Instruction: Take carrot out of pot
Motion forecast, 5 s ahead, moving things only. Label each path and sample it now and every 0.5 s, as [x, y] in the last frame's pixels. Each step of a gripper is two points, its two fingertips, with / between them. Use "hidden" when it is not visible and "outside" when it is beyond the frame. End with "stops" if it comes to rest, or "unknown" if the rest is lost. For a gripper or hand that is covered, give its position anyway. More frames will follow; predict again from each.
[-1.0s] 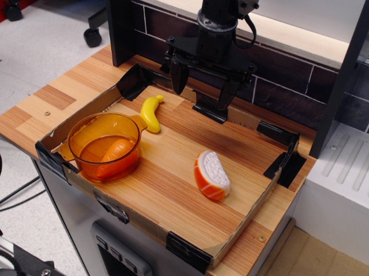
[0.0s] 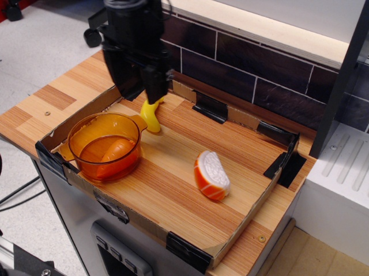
orange toy carrot: [114, 156] [114, 156] [114, 156] [109, 157] [107, 155] [103, 151] [97, 134] [133, 102] [177, 106] [192, 127] [190, 129]
black robot gripper: [124, 94]/[153, 103] [86, 108]/[114, 132] [84, 123]/[113, 147] [89, 136]/[118, 159] [91, 140]/[118, 159] [95, 143]/[117, 157] [89, 128]/[114, 143] [120, 98]/[150, 111] [160, 103]/[192, 116] [175, 122]/[207, 136] [171, 122]/[210, 138]

